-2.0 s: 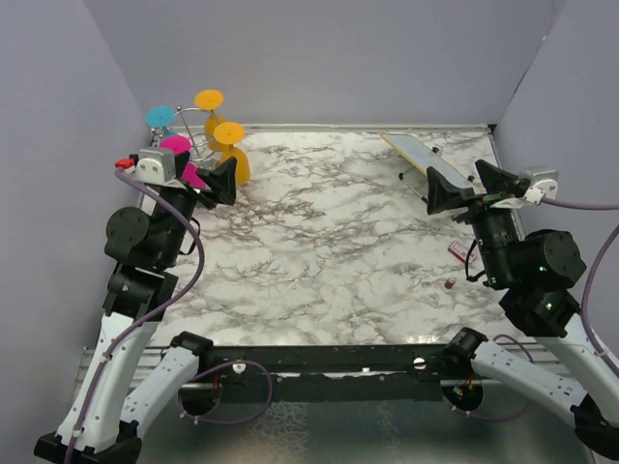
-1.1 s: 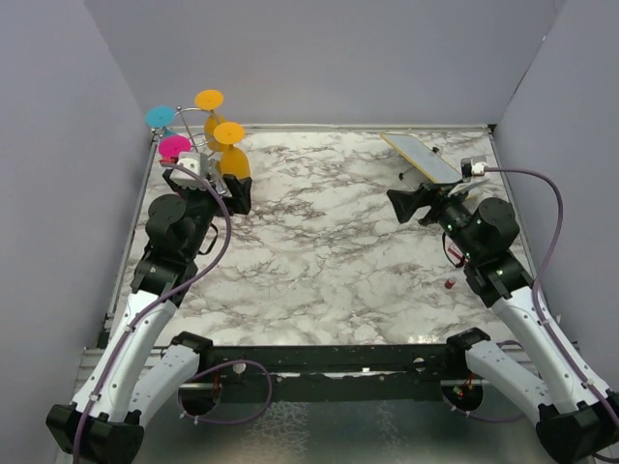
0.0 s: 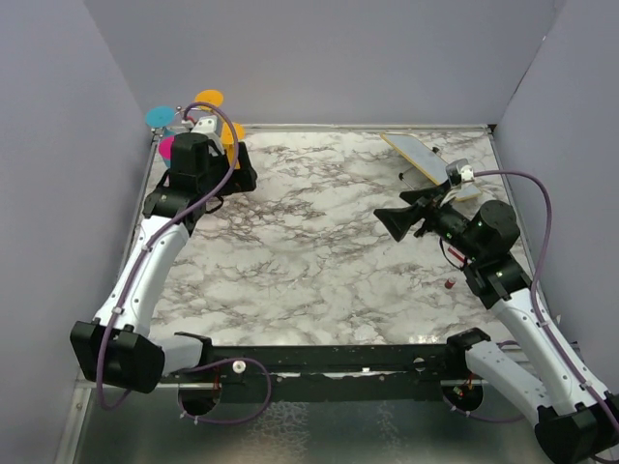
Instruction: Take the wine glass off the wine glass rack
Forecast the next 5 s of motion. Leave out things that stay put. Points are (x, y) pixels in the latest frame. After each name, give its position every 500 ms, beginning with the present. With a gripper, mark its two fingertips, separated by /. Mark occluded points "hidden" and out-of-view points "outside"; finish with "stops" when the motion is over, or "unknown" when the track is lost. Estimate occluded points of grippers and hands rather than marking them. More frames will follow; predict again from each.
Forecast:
robot's left gripper: (221, 178)/(256, 174) (207, 167)/(238, 155) (212, 162)/(234, 138) (215, 150)/(226, 133) (212, 145)/(221, 130) (215, 142)/(221, 133) (216, 142)/(221, 135) (219, 140)/(220, 138) (219, 136)/(220, 135) (218, 135)/(219, 134) (224, 135)/(224, 135)

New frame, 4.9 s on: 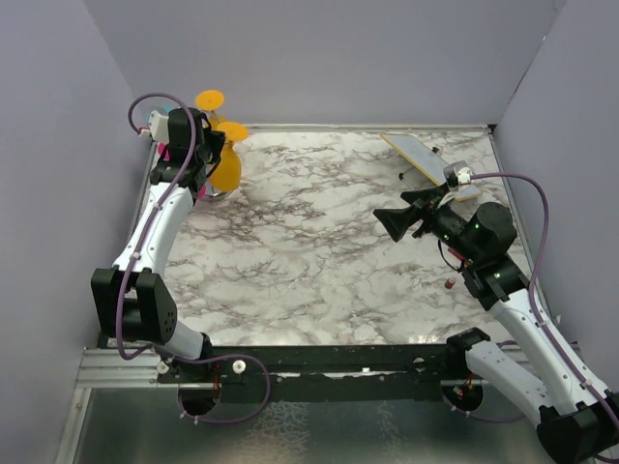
orange wine glass: (226, 163) (241, 171) (263, 182) (298, 200) (309, 201) (316, 196) (329, 177) (334, 174) (336, 178) (338, 181) (347, 169)
robot's left gripper: (222, 134)/(222, 133) (233, 141)/(233, 140) (249, 157)/(249, 156) (295, 181)/(295, 181) (301, 190)/(301, 190) (301, 188)/(301, 188) (296, 170)/(296, 170) (285, 170)/(285, 170) (282, 175)/(281, 175) (282, 177)/(282, 177) (295, 176)/(277, 182)
robot's right gripper: (376, 209)/(401, 193) (376, 209)/(401, 193) (366, 210)/(388, 196) (344, 210)/(351, 206) (352, 207)/(358, 205) (363, 195)/(368, 193) (361, 191)/(358, 187) (376, 191)/(362, 183) (378, 187)/(359, 180) (374, 172)/(363, 174) (366, 165)/(365, 166)

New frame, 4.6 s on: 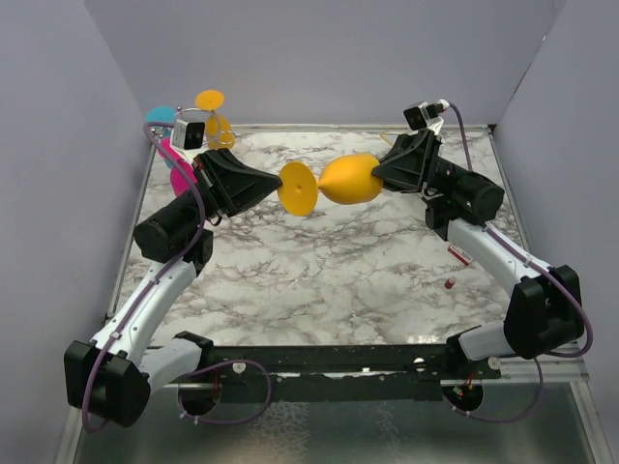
orange wine glass: (339, 182) (350, 166) (361, 151) (367, 149) (366, 166) stops
robot's left gripper: (281, 177)/(281, 178) (296, 177)/(278, 184) (268, 189)/(272, 185) (219, 189)/(251, 186) (233, 217)/(264, 219) (241, 216)/(271, 221) stops
robot's right gripper: (372, 170)/(364, 171) (365, 167)/(363, 167) (372, 181)/(371, 181) (366, 148)/(367, 147) (355, 161)/(356, 160) (353, 160)/(354, 160) (350, 164)/(352, 163) (345, 168)/(351, 165) (335, 167)/(353, 159) (335, 143)/(361, 132) (337, 156)/(362, 140)

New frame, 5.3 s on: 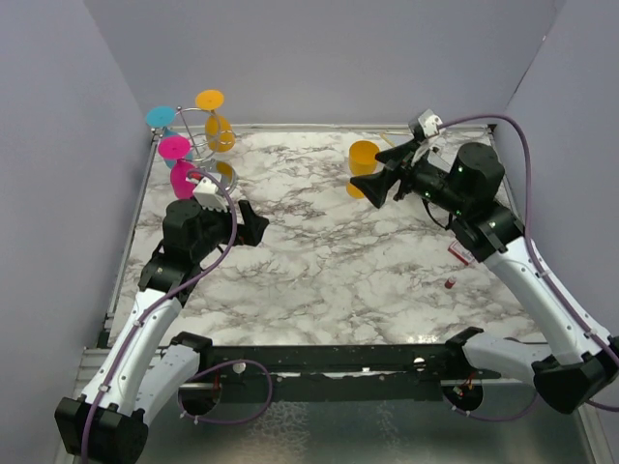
robot's left gripper: (237, 215)/(269, 220) (234, 215)/(266, 218) (223, 176)/(258, 173) (199, 160)/(237, 152) (158, 155)/(198, 141) (148, 140)/(188, 127) (152, 143)/(191, 135) (157, 148)/(194, 142) (156, 149)/(193, 142) (153, 150)/(190, 143) (154, 150)/(187, 143)
robot's right gripper: (352, 177)/(375, 155) (355, 185)/(379, 164) (359, 183)/(387, 162) stops

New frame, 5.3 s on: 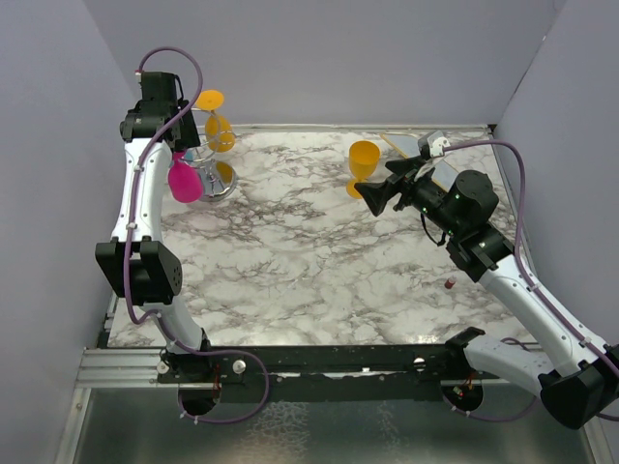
pink wine glass: (182, 174) (180, 172) (174, 173) (177, 179) (214, 194) (265, 192) (289, 185) (296, 187) (299, 191) (322, 184) (381, 160)
robot's left gripper: (156, 150)/(186, 143) (154, 148)/(184, 140) (146, 147)/(177, 139) (137, 157)/(170, 148) (172, 174)/(202, 166) (222, 176)/(242, 167) (240, 174)/(250, 162) (248, 179)/(252, 166) (249, 179)/(253, 167) (248, 181)/(255, 169) (234, 188)/(252, 176)
robot's right gripper: (356, 183)/(386, 163) (356, 183)/(386, 163) (356, 183)/(386, 163) (355, 183)/(384, 164) (348, 185)/(375, 166) (333, 198)/(346, 183) (321, 203)/(320, 200) (326, 197)/(322, 194) (322, 196)/(322, 196) (331, 201)/(331, 200) (386, 181)/(387, 180)

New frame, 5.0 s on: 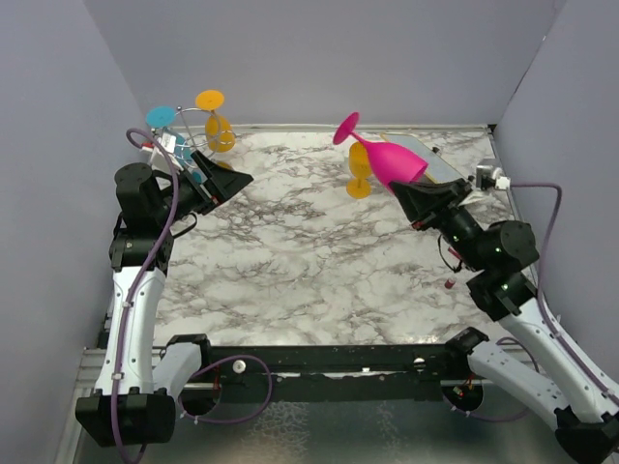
pink wine glass: (386, 158) (444, 168) (401, 194) (378, 227) (391, 227) (391, 214) (381, 202) (375, 197) (369, 197) stops
robot's left gripper: (233, 188)/(251, 176) (228, 190)/(250, 180) (227, 196)/(250, 187) (227, 198)/(250, 189) (228, 199)/(252, 191) (232, 205)/(258, 198) (231, 201)/(258, 196) (232, 203)/(259, 198) (231, 202)/(258, 197) (232, 203)/(258, 196) (190, 154)/(228, 146)
robot's right gripper: (395, 179)/(396, 178) (436, 189)/(438, 189) (395, 211)/(397, 210) (376, 237)/(377, 236) (393, 232)/(395, 232) (381, 216)/(382, 215) (369, 204)/(371, 203) (364, 203)/(371, 200) (359, 193)/(373, 187) (361, 227)/(378, 211) (363, 226)/(379, 207)

